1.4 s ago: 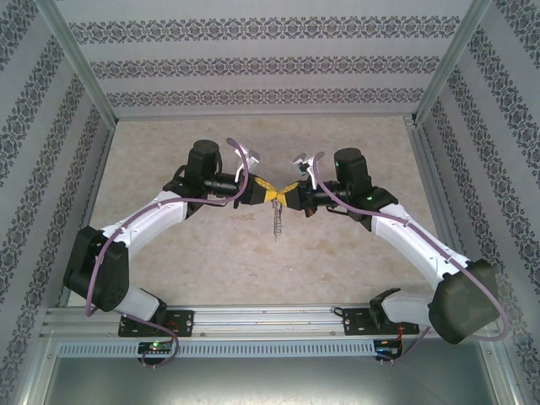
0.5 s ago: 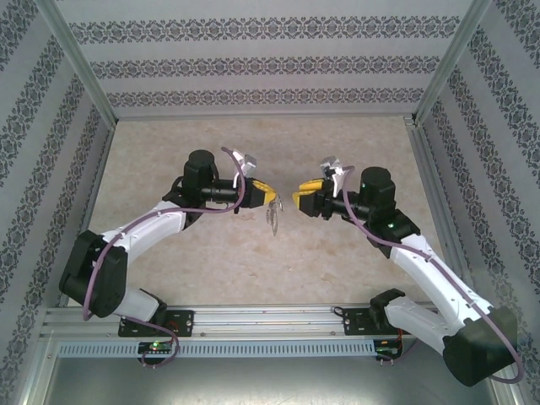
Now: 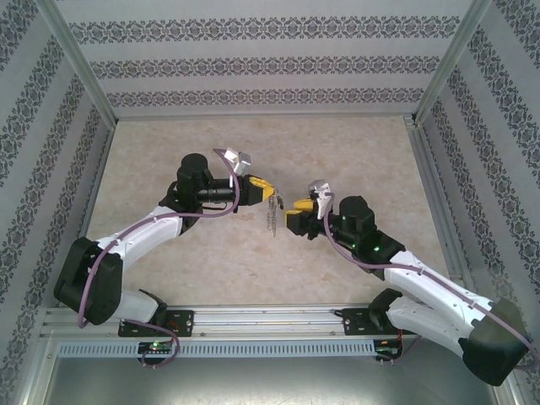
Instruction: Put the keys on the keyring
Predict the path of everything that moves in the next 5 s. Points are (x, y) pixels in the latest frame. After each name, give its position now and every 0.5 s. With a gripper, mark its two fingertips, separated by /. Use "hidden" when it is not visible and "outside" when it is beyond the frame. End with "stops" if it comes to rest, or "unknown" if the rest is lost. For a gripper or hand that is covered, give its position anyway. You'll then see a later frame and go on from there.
robot's left gripper: (273, 189)/(273, 190) (273, 188)/(273, 188) (273, 188)/(273, 188) (273, 188)/(273, 189) (273, 187)/(273, 187) (273, 185)/(273, 185) (273, 184)/(273, 184) (273, 184)/(273, 184) (273, 183)/(273, 184) (271, 181)/(273, 188) (267, 176)/(270, 185)
robot's right gripper: (284, 212)/(294, 205) (274, 210)/(284, 202) (276, 206)/(276, 206) (269, 211)/(269, 211) (290, 202)/(298, 195) (280, 195)/(286, 189) (275, 191)/(280, 186) (275, 188)/(276, 188) (276, 187)/(276, 187) (281, 183)/(282, 183) (285, 182)/(285, 182)

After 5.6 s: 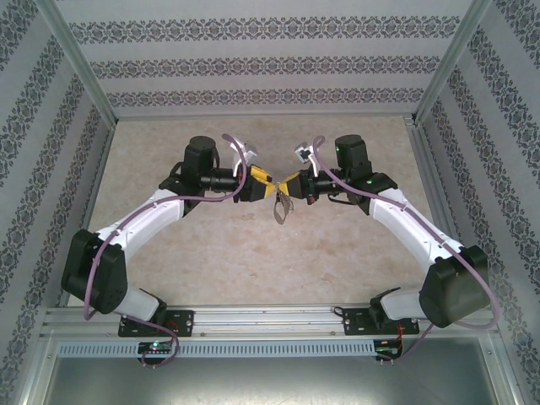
metal keyring holder with small rings: (282, 206) (275, 209) (270, 208) (274, 208) (278, 208) (277, 206) (273, 202) (267, 202) (262, 202) (259, 201) (266, 197)
small dark key: (283, 197) (279, 199) (279, 199) (280, 199) (280, 199) (279, 193) (278, 192) (274, 192) (271, 192) (269, 192) (273, 188)
robot's left gripper: (271, 180)/(274, 188) (275, 180)/(277, 186) (275, 183)/(276, 188) (276, 183)/(277, 186) (276, 186)/(276, 186) (275, 182)/(275, 182) (273, 178)/(273, 179) stops
robot's right gripper: (280, 187)/(280, 187) (278, 188)/(278, 188) (279, 188)/(279, 188) (278, 187)/(278, 187) (278, 187)/(278, 187) (297, 191)/(304, 185) (280, 209)/(289, 202) (274, 197)/(284, 191) (276, 194)/(276, 194) (266, 199)/(266, 199) (274, 199)/(279, 195)

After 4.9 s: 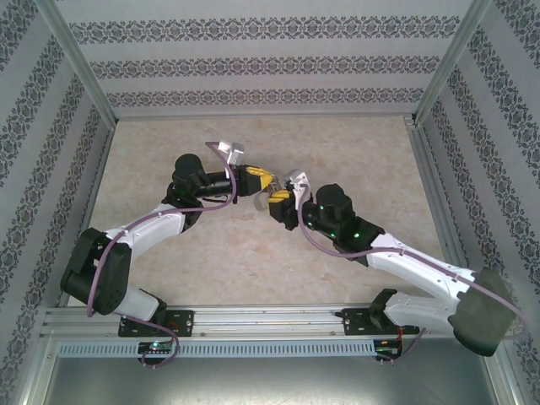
metal keyring holder with small rings: (265, 197) (269, 198) (267, 202) (269, 202) (275, 194) (281, 186) (278, 189) (269, 201) (267, 203) (266, 208) (267, 208)
robot's right gripper: (267, 200)/(272, 197) (290, 187)/(297, 183) (276, 178)/(282, 174) (273, 177)/(276, 175) (273, 177)/(273, 177) (286, 165)/(286, 165) (281, 172)/(281, 172) (279, 179)/(279, 179) (275, 180)/(275, 180) stops

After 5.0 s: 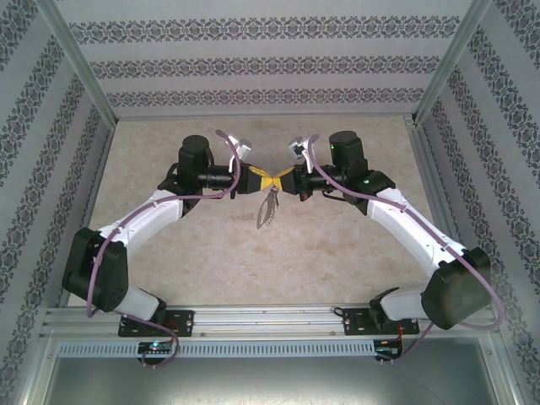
metal keyring holder with small rings: (267, 208) (268, 206) (271, 201) (271, 198) (269, 201) (268, 203) (264, 202) (257, 201) (253, 200) (263, 195) (270, 198)
small dark key: (276, 197) (274, 195) (276, 194) (276, 193) (274, 190) (273, 188) (271, 188) (267, 188) (265, 189) (270, 188) (274, 187)
robot's left gripper: (272, 181)/(272, 181) (272, 181)/(272, 182) (271, 181)/(271, 181) (270, 179)/(270, 179) (268, 174)/(268, 175) stops
robot's right gripper: (274, 181)/(274, 181) (273, 182)/(273, 181) (273, 181)/(274, 180) (284, 181)/(290, 175) (282, 203)/(291, 197) (273, 199)/(282, 193) (269, 194)/(275, 190) (271, 192)/(271, 192) (265, 193)/(265, 193) (278, 190)/(283, 187) (282, 178)/(288, 175)

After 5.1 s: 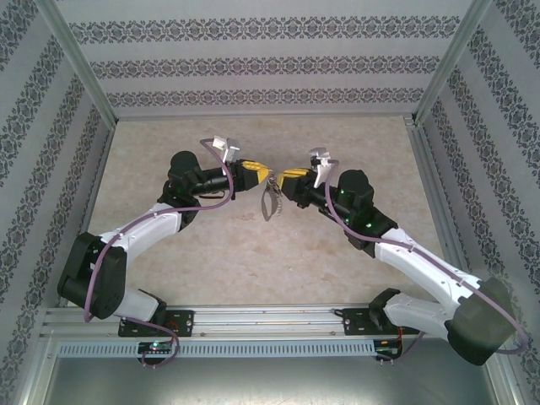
metal keyring holder with small rings: (271, 200) (259, 200) (262, 192) (266, 194) (270, 198) (269, 195) (269, 196) (270, 197) (273, 188) (273, 185) (273, 184)
small dark key: (275, 186) (271, 186) (273, 187) (273, 187) (275, 186) (276, 184) (277, 183) (279, 183) (280, 180) (279, 176) (277, 173)
robot's right gripper: (279, 177)/(284, 174) (272, 175)/(276, 172) (271, 174)/(274, 172) (270, 175)/(272, 173) (276, 172)/(276, 172) (281, 168)/(281, 168) (275, 171)/(276, 171) (276, 169)/(276, 169) (278, 165)/(278, 165) (288, 169)/(294, 164) (283, 194)/(292, 188)

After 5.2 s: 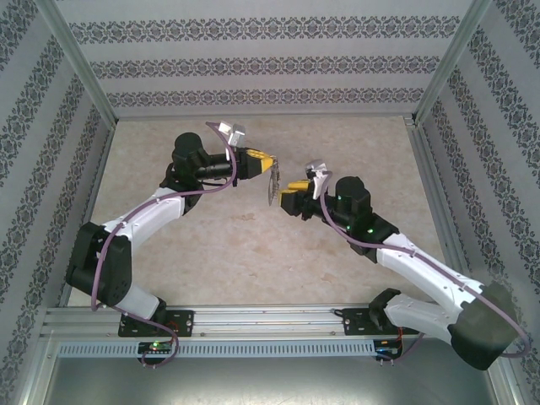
robot's right gripper: (279, 193)/(288, 187) (270, 182)/(279, 177) (273, 178)/(273, 178) (266, 181)/(266, 181) (263, 182)/(263, 181) (279, 184)/(288, 178) (280, 169)/(287, 165) (275, 161)/(280, 158) (275, 158)/(278, 156) (273, 157)/(277, 155) (276, 161)/(280, 158)

